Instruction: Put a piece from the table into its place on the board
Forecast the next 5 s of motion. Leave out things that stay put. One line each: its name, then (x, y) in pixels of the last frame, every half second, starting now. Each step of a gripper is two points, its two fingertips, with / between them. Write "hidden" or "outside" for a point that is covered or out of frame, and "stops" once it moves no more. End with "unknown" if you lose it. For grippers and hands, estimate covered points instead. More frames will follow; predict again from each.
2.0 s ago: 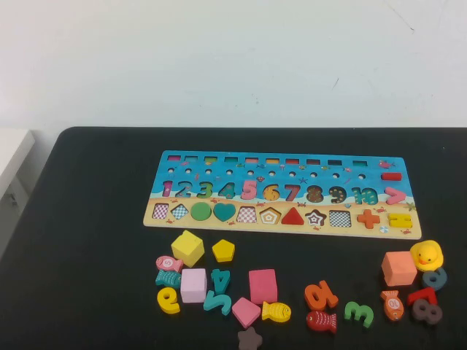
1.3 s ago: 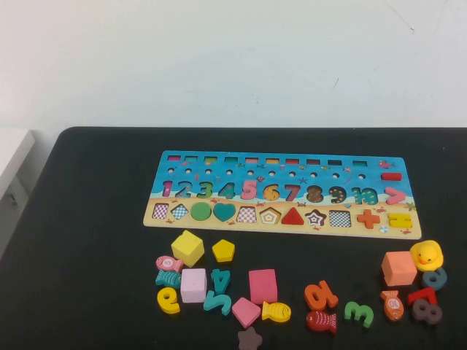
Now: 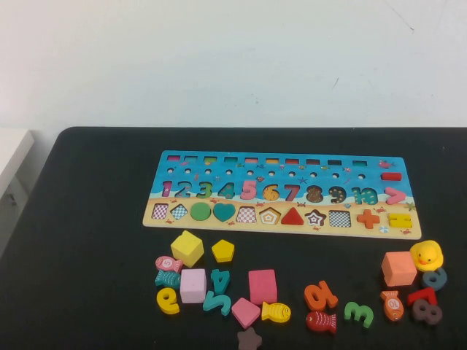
yellow pentagon piece: (223, 251) (223, 251) (223, 251) (223, 251) (223, 251) (223, 251) (223, 251) (223, 251) (223, 251) (231, 235) (241, 215)
robot's left gripper: outside outside (142, 239)/(142, 239) (242, 232)/(253, 234) (233, 232)/(261, 239) (219, 238)/(247, 243) (223, 239)/(243, 242) (223, 241)/(248, 247) (225, 237)/(252, 244) (226, 244)/(250, 250) (230, 242)/(249, 246)

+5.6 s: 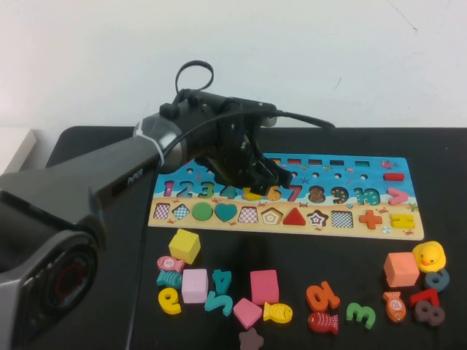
yellow pentagon piece: (252, 190) (267, 209) (277, 215) stops
robot's left gripper: (258, 182)/(277, 186) (273, 206)/(291, 210) (283, 206)/(301, 213) (281, 204)/(298, 212) (280, 207)/(296, 215) (278, 207)/(298, 215) (282, 188)/(303, 197) (286, 205)/(286, 205) (283, 201)/(283, 201) (233, 39)/(233, 40) outside

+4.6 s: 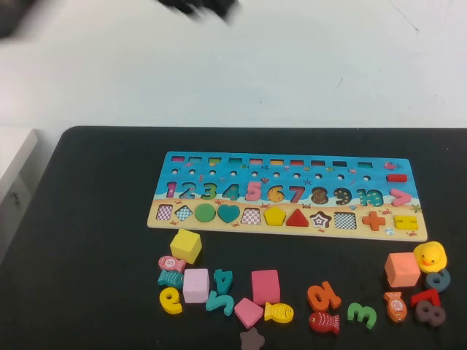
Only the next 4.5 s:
robot's left gripper: outside outside outside outside (17, 272)/(17, 272) outside outside stops

